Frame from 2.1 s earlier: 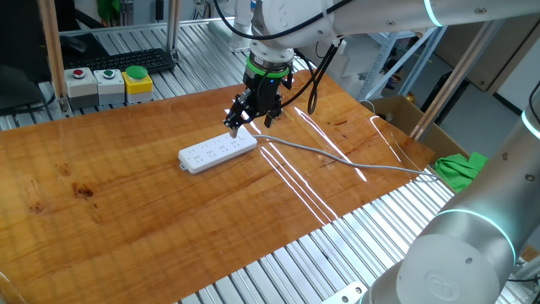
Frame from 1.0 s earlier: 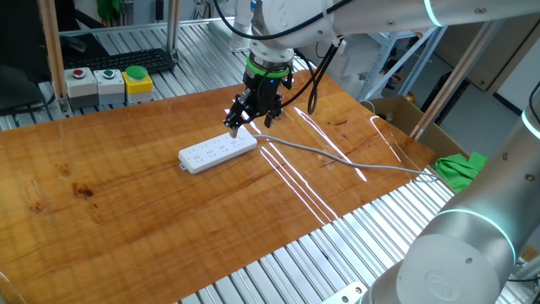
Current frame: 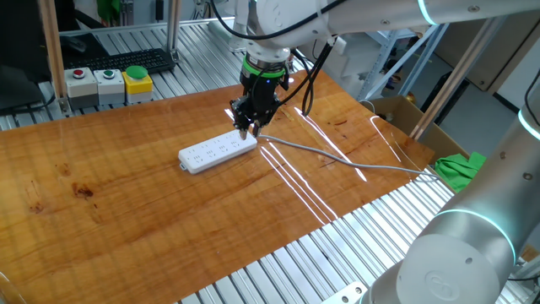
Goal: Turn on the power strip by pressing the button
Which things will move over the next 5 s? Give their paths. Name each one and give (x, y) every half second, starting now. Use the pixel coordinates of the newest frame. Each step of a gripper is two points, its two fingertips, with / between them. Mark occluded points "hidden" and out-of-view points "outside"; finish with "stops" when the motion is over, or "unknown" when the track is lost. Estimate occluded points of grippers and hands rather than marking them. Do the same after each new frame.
gripper: (242, 139)/(256, 135) (249, 137)/(249, 137) (250, 135)/(250, 135) (245, 126)/(245, 126) (242, 123)/(242, 123) (241, 122)/(241, 122) (240, 125)/(240, 125) stops

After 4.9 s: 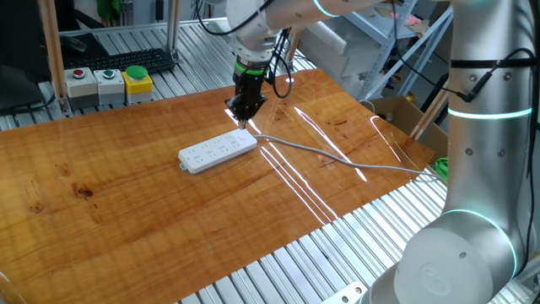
gripper: (242, 128)/(242, 128) (242, 128)/(242, 128) (241, 129)/(241, 129) (242, 136)/(242, 136) stops

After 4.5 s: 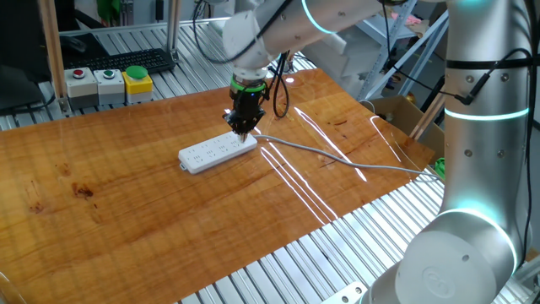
gripper: (242, 140)/(242, 140) (242, 138)/(242, 138) (242, 138)/(242, 138) (242, 137)/(242, 137) (242, 137)/(242, 137) (243, 138)/(243, 138) (243, 138)/(243, 138) (242, 139)/(242, 139) (241, 135)/(245, 133) (237, 136)/(252, 130) (231, 136)/(258, 124)

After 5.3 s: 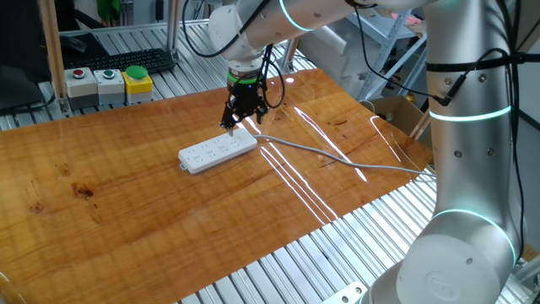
gripper: (231, 134)/(258, 123) (235, 132)/(258, 121) (237, 131)/(257, 121) (237, 131)/(257, 121) (235, 131)/(256, 123) (235, 131)/(256, 123) (235, 130)/(257, 124) (238, 132)/(260, 125) (244, 135)/(266, 129) stops

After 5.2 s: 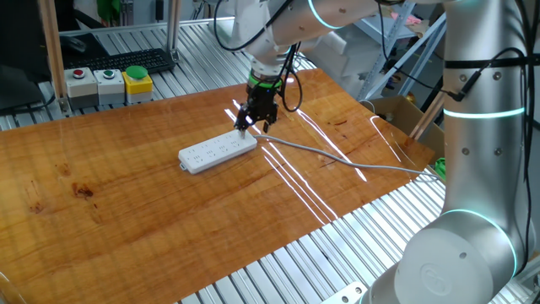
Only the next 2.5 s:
gripper: (242, 138)/(264, 132) (241, 140)/(262, 134) (242, 140)/(264, 134) (245, 136)/(271, 129) stops

